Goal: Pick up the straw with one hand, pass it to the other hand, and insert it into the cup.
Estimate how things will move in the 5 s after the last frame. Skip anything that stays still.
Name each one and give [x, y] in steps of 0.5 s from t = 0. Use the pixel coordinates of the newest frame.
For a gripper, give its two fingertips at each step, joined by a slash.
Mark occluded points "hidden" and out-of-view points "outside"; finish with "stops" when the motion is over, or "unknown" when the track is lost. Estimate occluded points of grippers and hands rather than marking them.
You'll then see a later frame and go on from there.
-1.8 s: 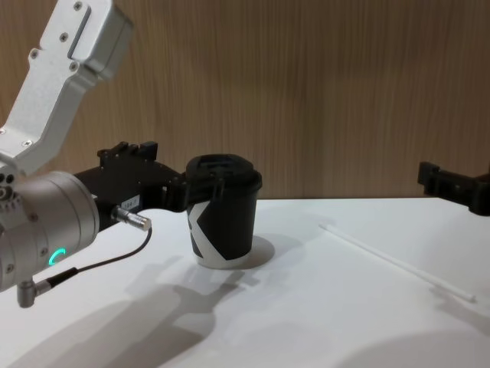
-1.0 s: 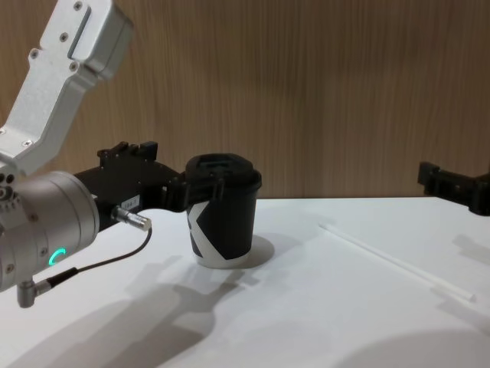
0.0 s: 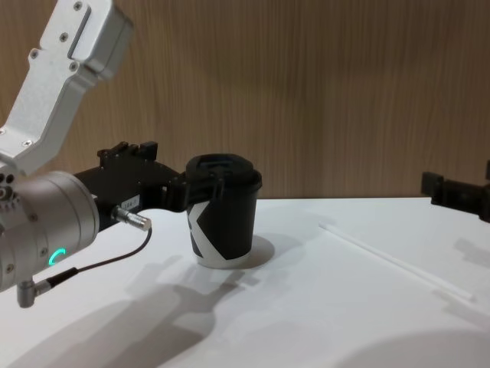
white straw: [397, 261] [397, 261] [397, 261] [397, 261] [397, 261] [397, 261] [397, 261] [397, 261] [397, 261] [396, 260] [394, 252]
right gripper: [426, 182]/[488, 170] [422, 205]/[479, 186] [419, 225]/[470, 202] [420, 238]/[467, 215] [419, 253]/[464, 230] [418, 265]/[462, 241] [418, 273]/[461, 249] [418, 277]/[459, 253] [424, 277]/[452, 260] [432, 276]/[447, 267] [439, 268]/[444, 264]

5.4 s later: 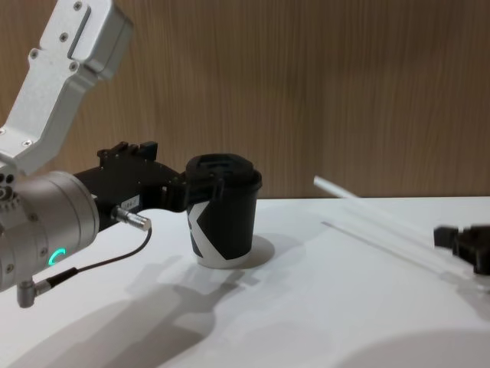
white straw: [391, 222] [394, 106] [425, 10] [417, 6] [410, 2] [410, 12] [409, 16] stops
left gripper: [220, 186]/[153, 149] [220, 186]/[153, 149] [227, 180]/[159, 146] [264, 121]/[197, 107] [302, 62]/[235, 67] [322, 11]/[259, 24] outside outside outside outside outside
right gripper: [437, 238]/[443, 234] [445, 136]/[449, 131] [451, 33]/[456, 28] [440, 27]/[445, 22] [429, 21]/[434, 16] [428, 31]/[433, 25] [428, 34]/[433, 28] stops

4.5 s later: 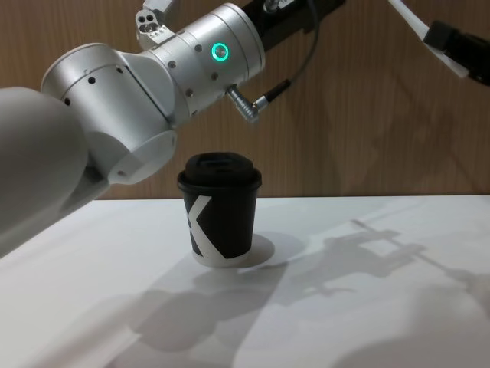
white straw: [409, 17] [408, 17] [381, 35] [357, 38] [320, 41] [280, 46] [251, 52] [228, 58] [213, 66] [208, 77] [206, 85]
left gripper: outside outside outside outside outside outside outside outside [217, 4]/[205, 4] [213, 24]/[201, 24] [212, 39]/[200, 39]
right gripper: [428, 35]/[433, 29] [428, 35]/[433, 30] [419, 32]/[429, 27] [409, 28]/[442, 29] [406, 27]/[447, 31] stops

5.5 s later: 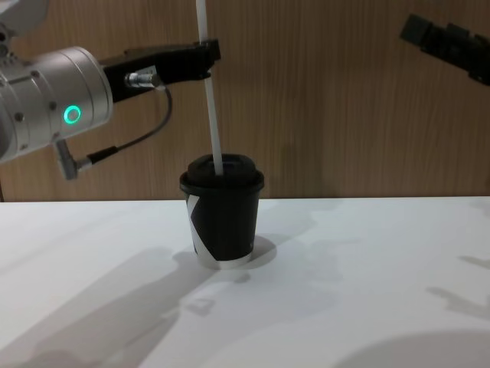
white straw: [209, 87] [218, 121] [222, 139] stops
left gripper: [216, 50]/[204, 50] [232, 72]/[213, 71] [239, 77]/[191, 76] [233, 85]/[167, 85] [230, 90]/[164, 92] [230, 92]/[164, 94] stops
right gripper: [405, 26]/[449, 31] [405, 26]/[449, 31] [404, 27]/[449, 32] [401, 29]/[443, 34] [396, 32]/[438, 37] stops

